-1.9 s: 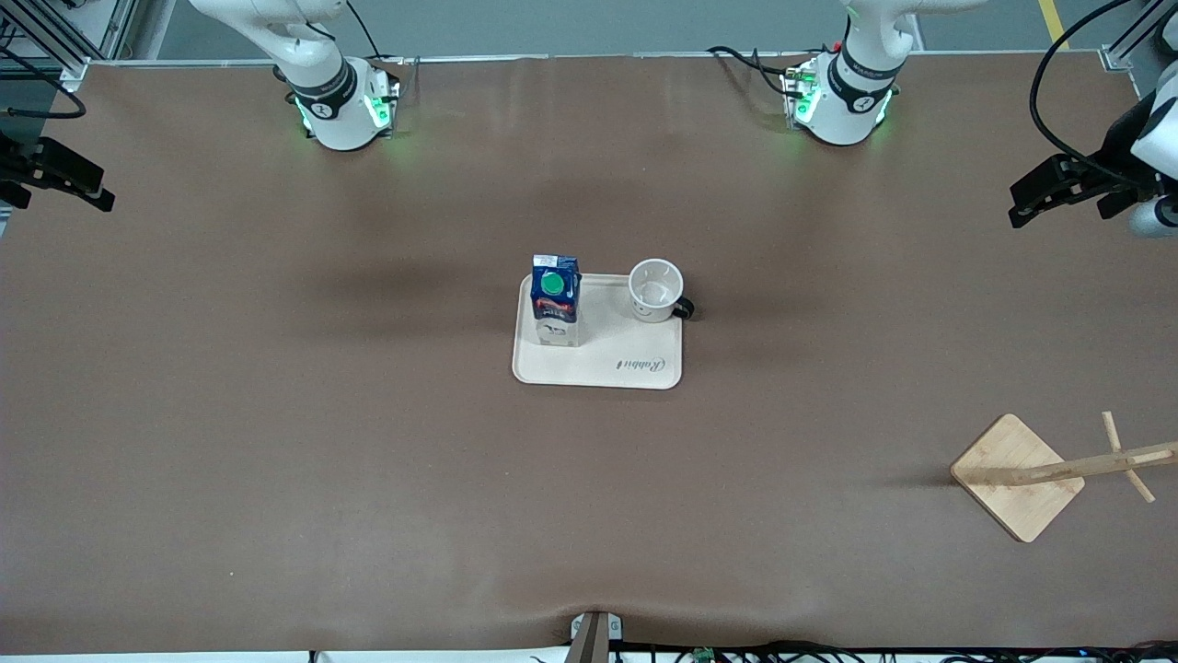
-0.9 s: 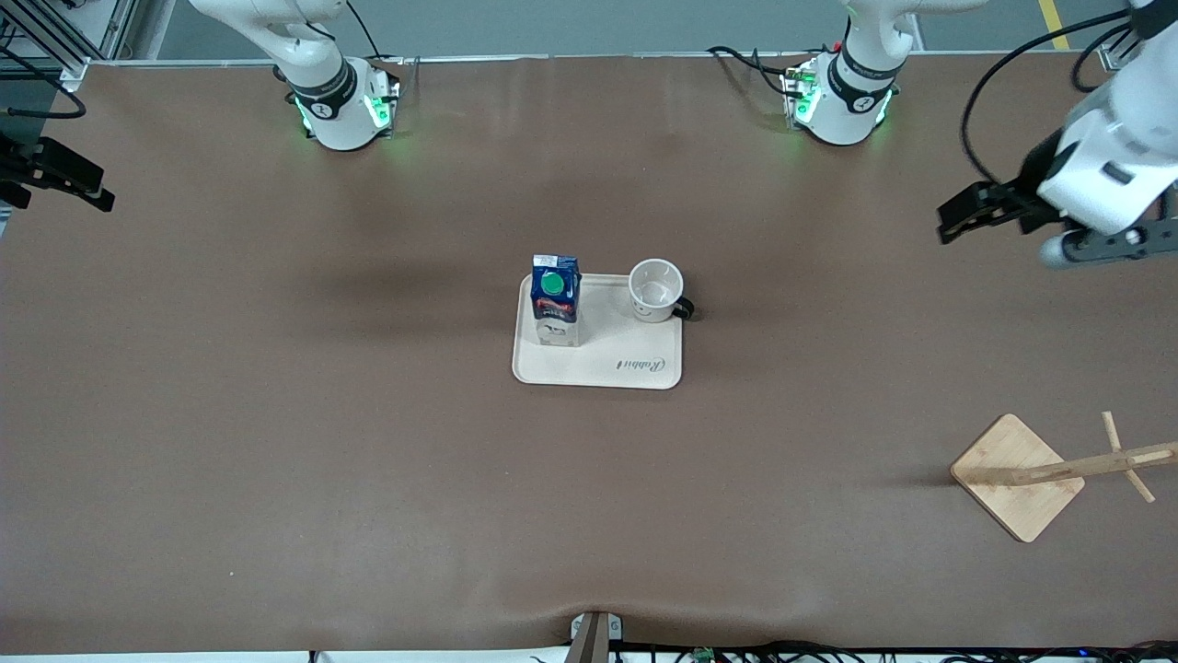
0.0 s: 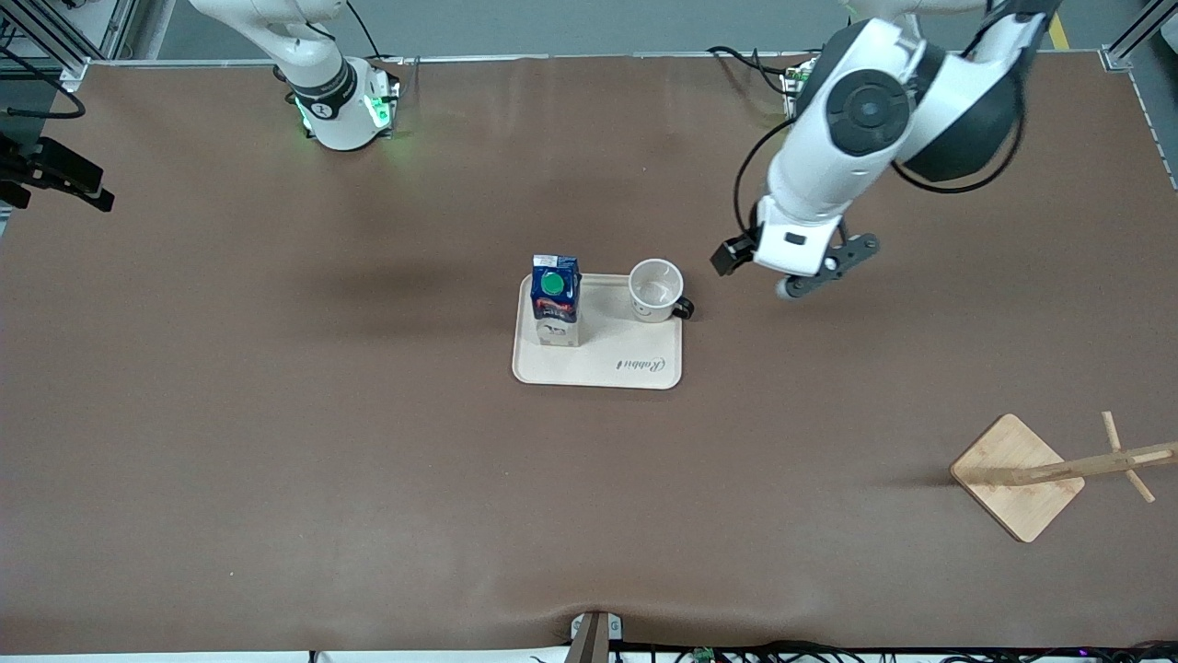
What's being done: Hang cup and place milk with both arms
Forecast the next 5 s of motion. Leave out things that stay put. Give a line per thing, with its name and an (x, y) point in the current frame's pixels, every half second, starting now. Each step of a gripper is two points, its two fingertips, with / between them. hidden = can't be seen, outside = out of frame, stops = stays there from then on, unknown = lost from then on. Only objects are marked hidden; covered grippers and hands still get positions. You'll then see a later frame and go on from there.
white smiley mug: (657, 291) (657, 291) (657, 291) (657, 291) (655, 294) (652, 298) (643, 306) (666, 328) (782, 353) (898, 377) (1005, 389)
robot's left gripper: (728, 267)/(779, 238) (675, 261)/(714, 228) (653, 273)/(679, 244) (654, 281)/(674, 256) (653, 280)/(668, 262) (654, 281)/(663, 268) (652, 284)/(654, 281) (677, 303)/(680, 300) (800, 332)/(803, 330) (926, 354)/(930, 352) (1041, 363)/(1045, 362)
robot's right gripper: (30, 201)/(107, 204) (30, 201)/(107, 204) (30, 201)/(107, 204) (30, 201)/(107, 204) (30, 201)/(107, 204) (29, 201)/(107, 204) (28, 201)/(106, 205) (29, 202)/(107, 205) (42, 217)/(117, 220) (99, 258)/(167, 260) (217, 274)/(278, 274)

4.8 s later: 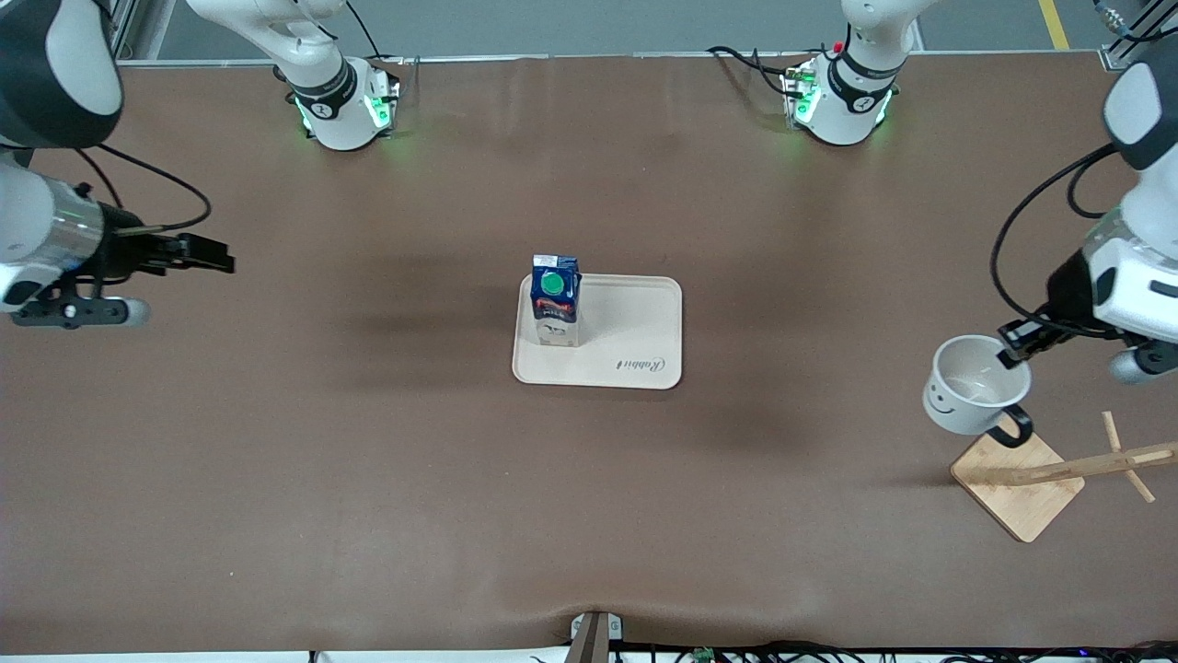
white smiley mug: (976, 387) (1068, 392) (1077, 399) (1084, 407) (1087, 417) (1104, 420) (1103, 435) (1102, 450) (1100, 459) (1100, 453) (1099, 448)
blue and white milk carton: (556, 300) (556, 300) (556, 300) (556, 300) (556, 300) (550, 300) (512, 301) (475, 302) (421, 306) (333, 319) (245, 332)
robot's left gripper: (1008, 362)/(1013, 360) (1106, 370)/(1110, 369) (1131, 379)/(1135, 378) (1122, 387)/(1126, 387) (1121, 398)/(1125, 398) (1144, 398)/(1148, 398) (1149, 397)/(1152, 397) (1127, 397)/(1165, 392) (1111, 360)/(1168, 356) (1078, 327)/(1155, 318) (1064, 308)/(1143, 300)
robot's right gripper: (168, 268)/(232, 266) (341, 279)/(400, 282) (481, 283)/(537, 284) (505, 284)/(559, 285) (530, 284)/(584, 283) (529, 288)/(582, 287) (531, 295)/(567, 295) (486, 288)/(524, 294) (371, 298)/(411, 305) (218, 322)/(258, 326) (190, 328)/(224, 330)

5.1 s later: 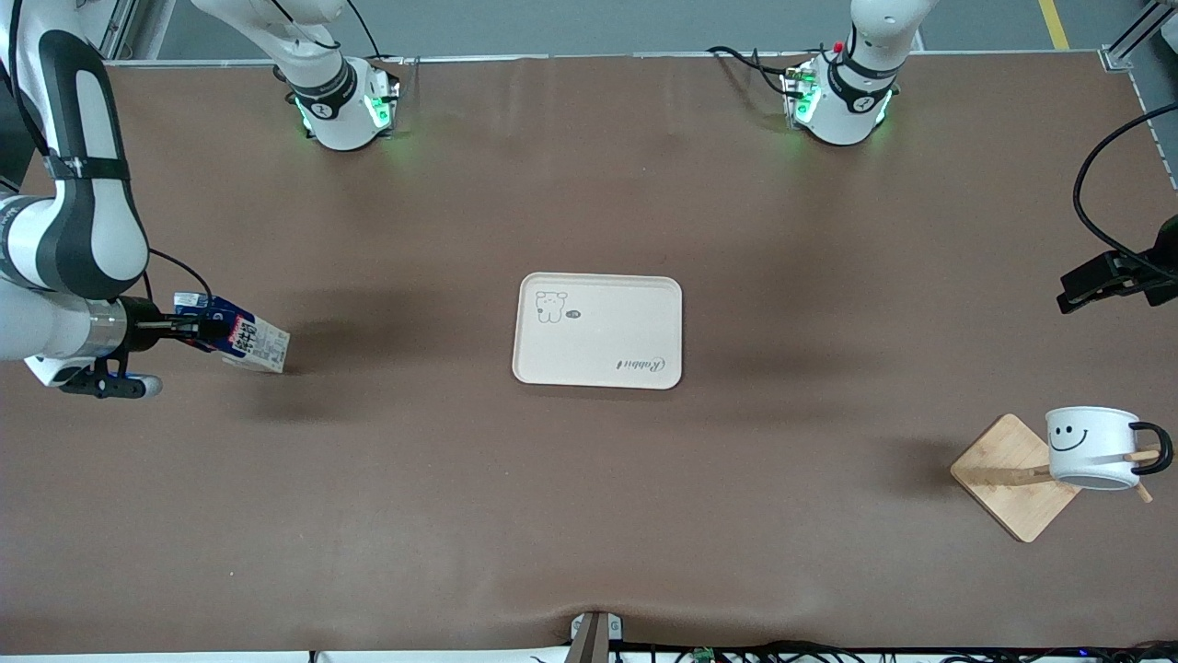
white smiley mug: (1099, 448) (1101, 464) (1106, 473) (1101, 464) (1100, 460) (1099, 456) (1099, 454) (1100, 459) (1102, 464) (1100, 457) (1099, 455)
robot's left gripper: (1064, 306)/(1144, 298) (1062, 297)/(1145, 290) (1048, 294)/(1129, 285) (1018, 244)/(1099, 236) (997, 215)/(1079, 208) (993, 213)/(1073, 209) (993, 212)/(1073, 208) (989, 210)/(1067, 207) stops
robot's right gripper: (189, 325)/(223, 328) (198, 316)/(231, 319) (200, 313)/(233, 315) (196, 311)/(237, 313) (195, 307)/(243, 311) (190, 310)/(239, 313) (152, 320)/(209, 320) (65, 347)/(137, 345) (32, 227)/(114, 221) (23, 188)/(103, 182) (19, 186)/(98, 183)

